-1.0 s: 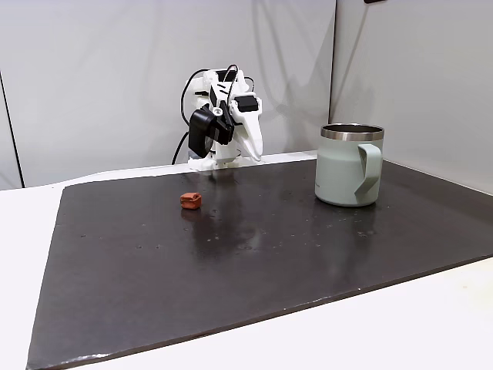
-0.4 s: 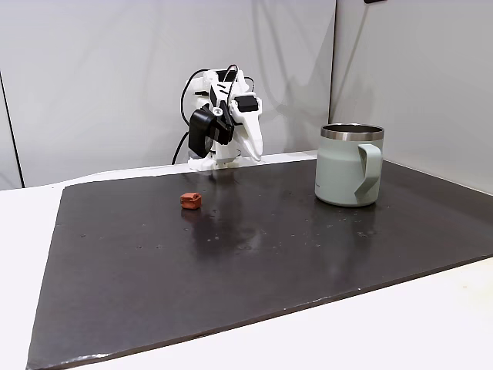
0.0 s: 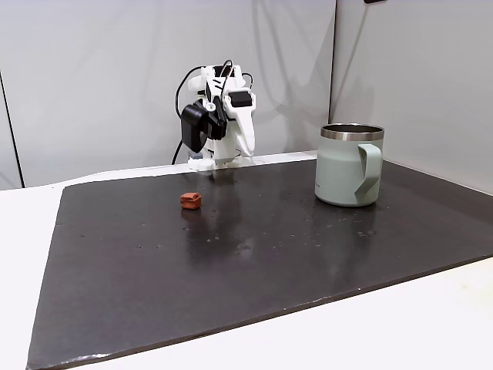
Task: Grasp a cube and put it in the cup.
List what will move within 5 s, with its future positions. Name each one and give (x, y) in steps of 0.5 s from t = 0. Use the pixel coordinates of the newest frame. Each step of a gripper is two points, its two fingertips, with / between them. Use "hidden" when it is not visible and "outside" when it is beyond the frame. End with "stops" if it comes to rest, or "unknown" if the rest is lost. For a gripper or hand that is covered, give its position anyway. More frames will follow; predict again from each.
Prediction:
white robot gripper: (251, 155)/(247, 156) (233, 105)/(230, 106) (203, 112)/(202, 113) (197, 126)/(198, 126) (201, 135)/(201, 133) (200, 144)/(200, 140) (191, 172)/(192, 165) (191, 197)/(192, 188) (193, 208)/(192, 197) (193, 207)/(192, 197) (193, 203)/(192, 196)

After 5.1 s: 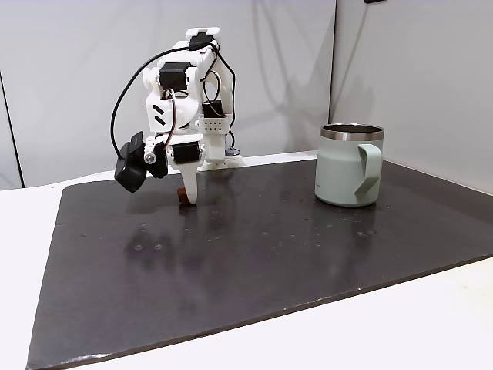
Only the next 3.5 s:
small red-brown cube: (187, 195) (193, 152) (199, 109) (228, 88) (272, 81) (325, 98) (351, 113) (357, 113)
white robot gripper: (193, 203)/(192, 196) (199, 158)/(198, 153) (206, 113)/(203, 111) (236, 91)/(229, 90) (283, 82)/(269, 82) (338, 99)/(318, 98) (364, 116)/(343, 113) (371, 115)/(350, 113)

